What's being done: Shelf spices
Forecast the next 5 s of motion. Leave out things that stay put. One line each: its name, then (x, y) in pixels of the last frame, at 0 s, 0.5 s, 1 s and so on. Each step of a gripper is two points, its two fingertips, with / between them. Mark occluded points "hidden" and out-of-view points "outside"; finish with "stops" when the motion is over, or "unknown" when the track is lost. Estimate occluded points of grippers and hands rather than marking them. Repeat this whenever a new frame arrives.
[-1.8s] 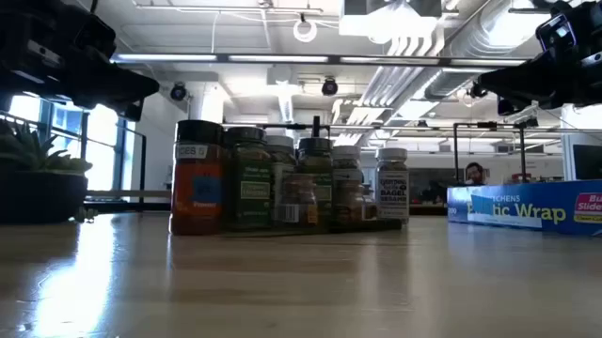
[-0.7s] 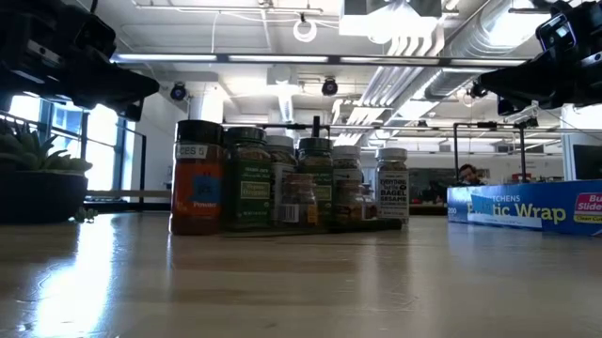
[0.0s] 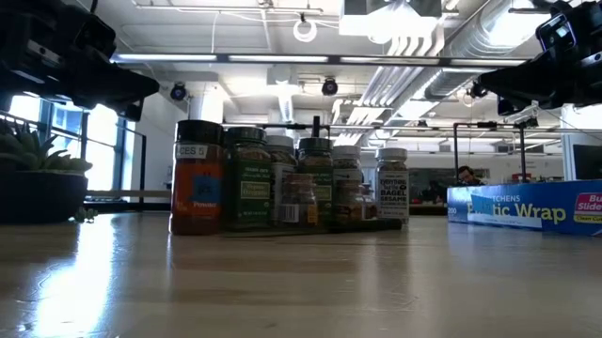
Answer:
robot's left gripper: (159, 86)/(158, 86) (159, 86)/(158, 86) (167, 51)/(167, 50) outside (200, 57)/(198, 52) (204, 124)/(206, 114) (213, 121)/(221, 104) (226, 134)/(237, 123) (222, 158)/(230, 152) (185, 154)/(188, 157) (163, 171)/(189, 169)

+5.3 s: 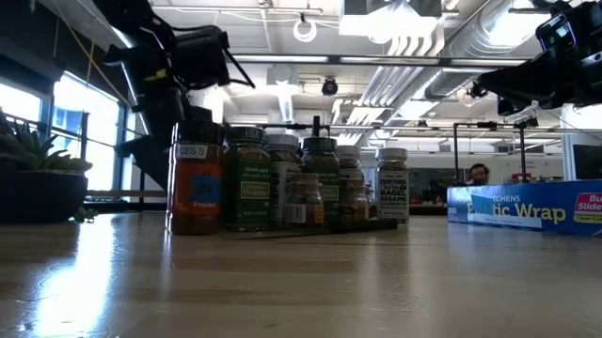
green herb jar with gold lid: hidden (167, 205) (160, 188) (164, 94) hidden hidden (239, 2) (245, 15) (253, 28) (255, 10) (253, 8)
robot's left gripper: (178, 197)/(207, 197) (155, 214)/(180, 222) (145, 200)/(156, 206) (152, 96)/(162, 94) (216, 2)/outside outside outside (267, 29)/(255, 57) (265, 12)/(253, 43) outside/(253, 29) outside/(254, 31)
robot's right gripper: (476, 81)/(476, 81) (476, 81)/(476, 81) (476, 81)/(476, 81) (476, 81)/(476, 81) (471, 73)/(471, 73) outside (443, 35)/(443, 35) (351, 34)/(351, 34) outside/(285, 22) outside/(244, 32) outside/(243, 31)

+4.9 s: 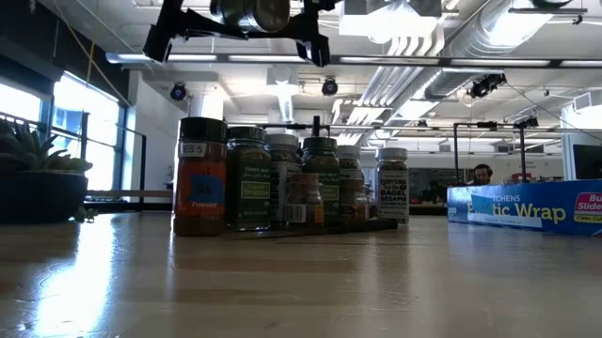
green herb jar with gold lid: (251, 9) (266, 4) (294, 4) (268, 8) (265, 10) (265, 14) (264, 19) (252, 19) (254, 23) (252, 10) hidden
robot's left gripper: outside/(253, 34) outside/(245, 6) outside outside (233, 6)/outside (234, 0)/outside (237, 9)/outside (244, 10)/outside (244, 12)/outside outside (235, 9)/(236, 6)
robot's right gripper: outside/(244, 33) outside/(243, 0) outside (275, 17)/(277, 2) (269, 26)/(270, 10) (272, 32)/(273, 17) (267, 37)/(270, 22) (245, 34)/(250, 21) (249, 41)/(255, 29) (248, 26)/(258, 10) (298, 14)/(310, 10)

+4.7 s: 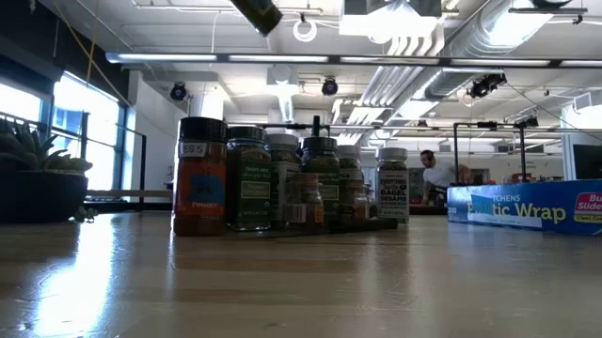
robot's left gripper: outside (242, 56)/(241, 55) (234, 134)/(217, 136) (210, 143)/(189, 143) (215, 142)/(197, 141) (212, 145)/(202, 143) (211, 146)/(203, 143) (203, 142)/(196, 144) (195, 140)/(199, 145) (196, 163)/(198, 164) (219, 161)/(219, 161)
robot's right gripper: (247, 1)/outside (341, 43)/(347, 38) (387, 121)/(381, 110) (347, 131)/(346, 121) (338, 129)/(339, 120) (340, 126)/(343, 119) (337, 125)/(340, 118) (337, 125)/(340, 118) stops

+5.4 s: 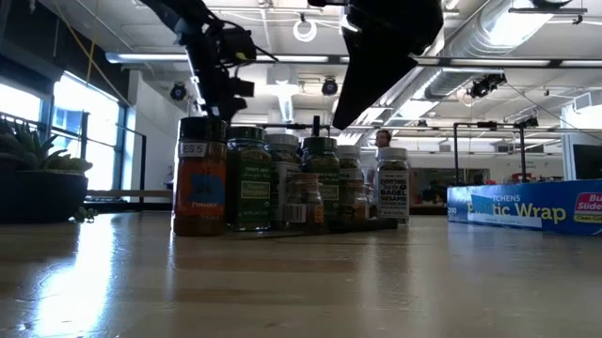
seasoning jar with white lid: (346, 184) (346, 184) (346, 184) (346, 184) (346, 184) (346, 184) (346, 184) (346, 184) (347, 184) (353, 184) (373, 185)
robot's left gripper: (225, 142)/(225, 143) (203, 152)/(204, 152) (230, 172)/(230, 172) (262, 168)/(262, 168) (265, 163)/(265, 163) (239, 82)/(239, 82) (209, 54)/(207, 52) (218, 61)/(210, 52) (220, 62)/(212, 54) (218, 64)/(209, 55) (229, 58)/(222, 48)
robot's right gripper: (337, 129)/(340, 122) (379, 76)/(376, 65) (376, 67)/(373, 55) (383, 70)/(378, 58) (391, 77)/(384, 65) (333, 76)/(336, 70) (290, 114)/(305, 117) (295, 154)/(312, 154) (294, 160)/(311, 161) (305, 141)/(317, 142) (282, 10)/(294, 16)

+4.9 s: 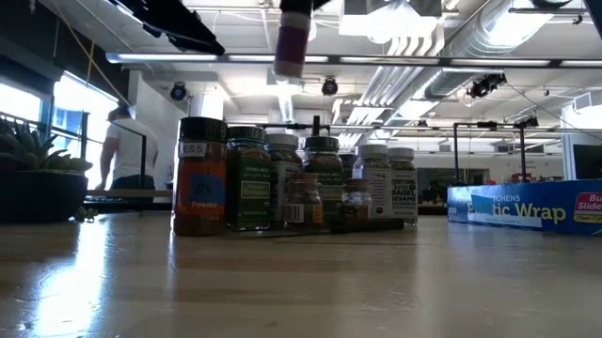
spice jar with purple label: (293, 39) (282, 37) (258, 8) (235, 4) (213, 1) (213, 0) hidden (234, 12) (233, 18) (234, 23) (249, 44)
robot's left gripper: (227, 53)/(218, 43) (237, 66)/(232, 57) (237, 23)/outside outside outside outside outside (244, 8)/(242, 1) (242, 20)/(241, 15) (242, 23)/(241, 18) (231, 35)/(229, 30)
robot's right gripper: (282, 12)/(294, 19) (274, 8)/(279, 15) outside outside outside outside outside outside outside outside/(243, 10) (236, 4)/(244, 16)

